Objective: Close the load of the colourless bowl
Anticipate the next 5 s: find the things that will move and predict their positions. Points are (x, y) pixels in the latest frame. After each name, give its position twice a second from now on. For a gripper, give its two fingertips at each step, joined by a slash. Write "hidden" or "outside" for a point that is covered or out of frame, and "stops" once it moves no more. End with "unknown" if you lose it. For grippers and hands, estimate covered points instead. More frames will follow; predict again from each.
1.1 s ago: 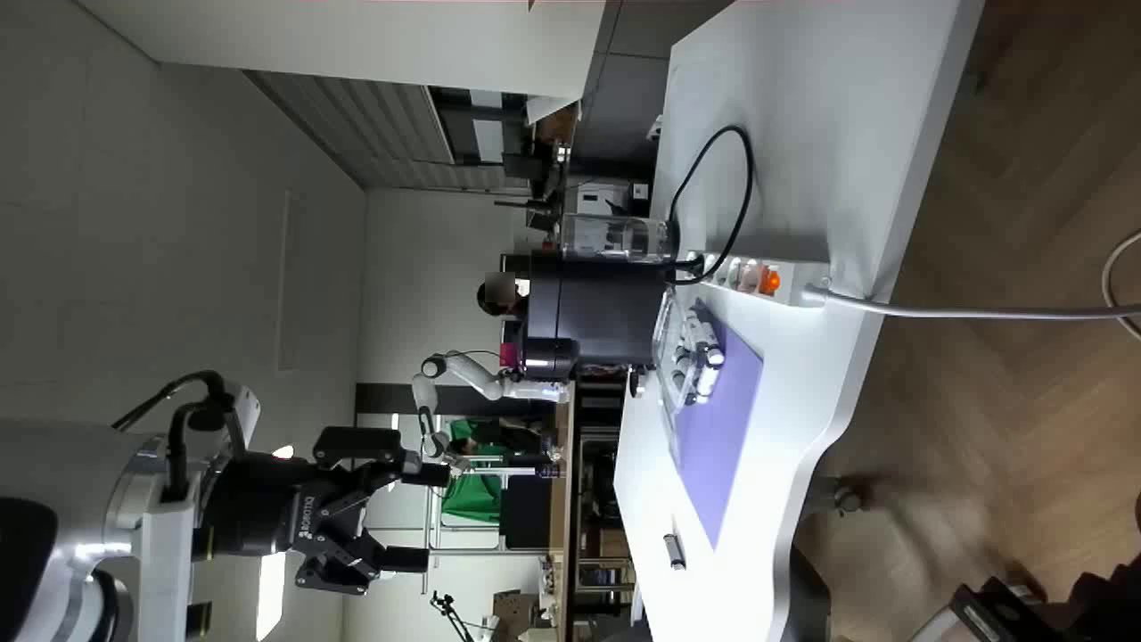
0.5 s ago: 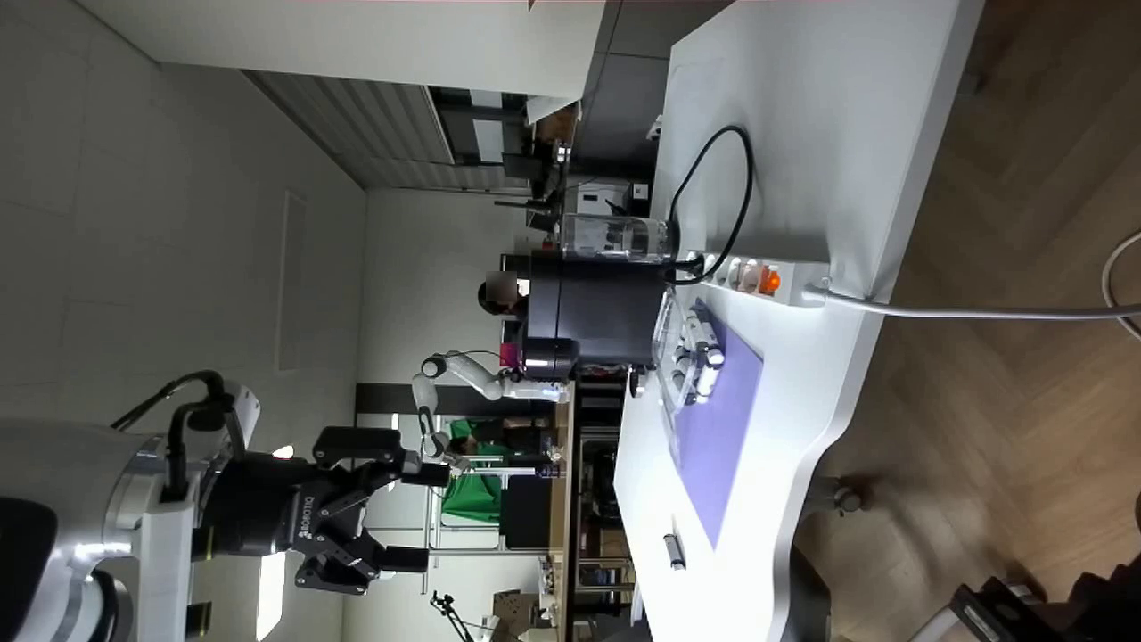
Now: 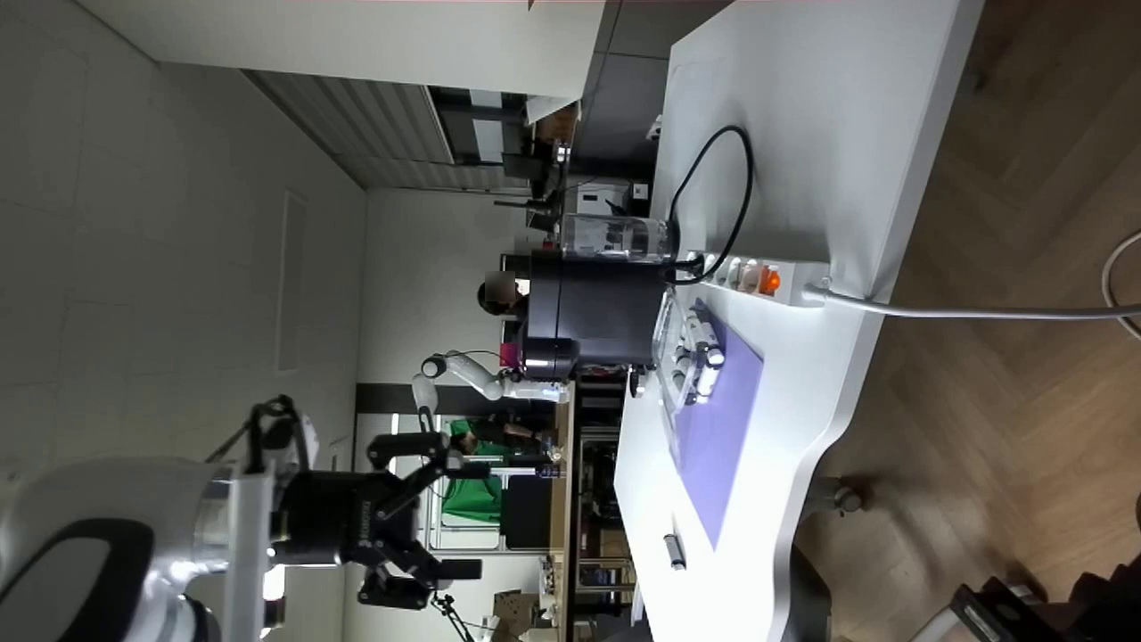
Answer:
black two-finger gripper: (490, 471)/(481, 569) (621, 496)/(627, 596) (664, 484)/(688, 572) (668, 481)/(695, 569) (667, 480)/(694, 566) (663, 471)/(692, 537) (659, 462)/(690, 505) (655, 452)/(688, 473) (649, 454)/(686, 467) (644, 456)/(685, 462) (639, 451)/(681, 453)

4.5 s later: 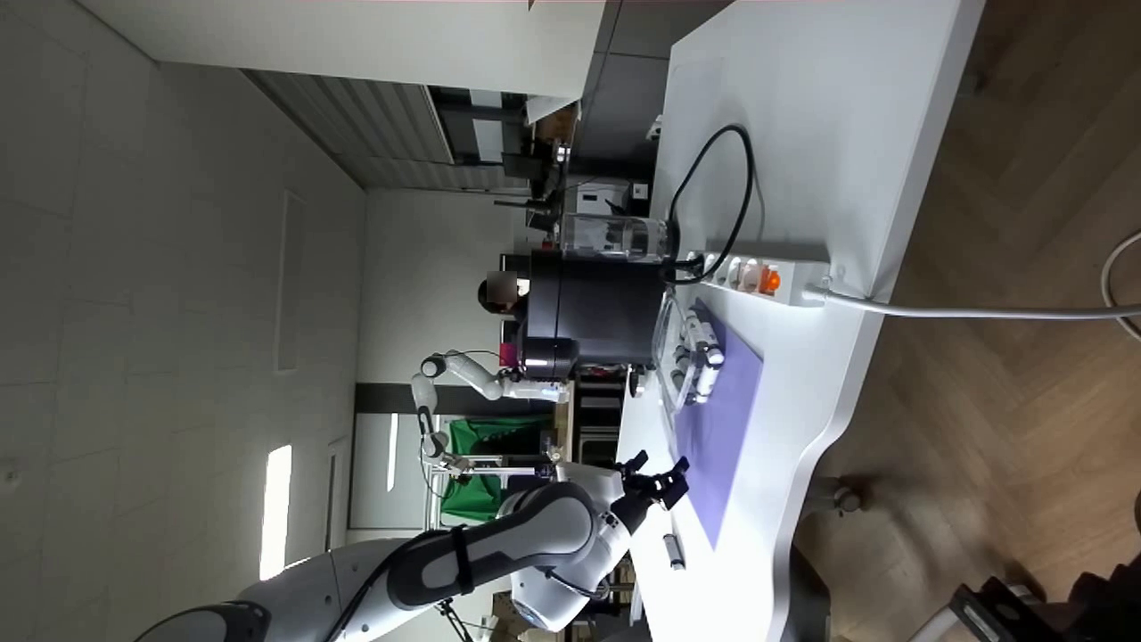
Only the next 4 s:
clear plastic container lid: (658, 423) (658, 423) (658, 423) (639, 412) (619, 400) (628, 370) (655, 346) (667, 348) (667, 348)
black two-finger gripper: (644, 457)/(685, 462) (638, 450)/(681, 452) (633, 444)/(678, 442) (611, 436)/(652, 439) (588, 428)/(626, 436) (576, 374)/(620, 392) (576, 307)/(626, 342) (609, 324)/(643, 383) (645, 373)/(663, 449)

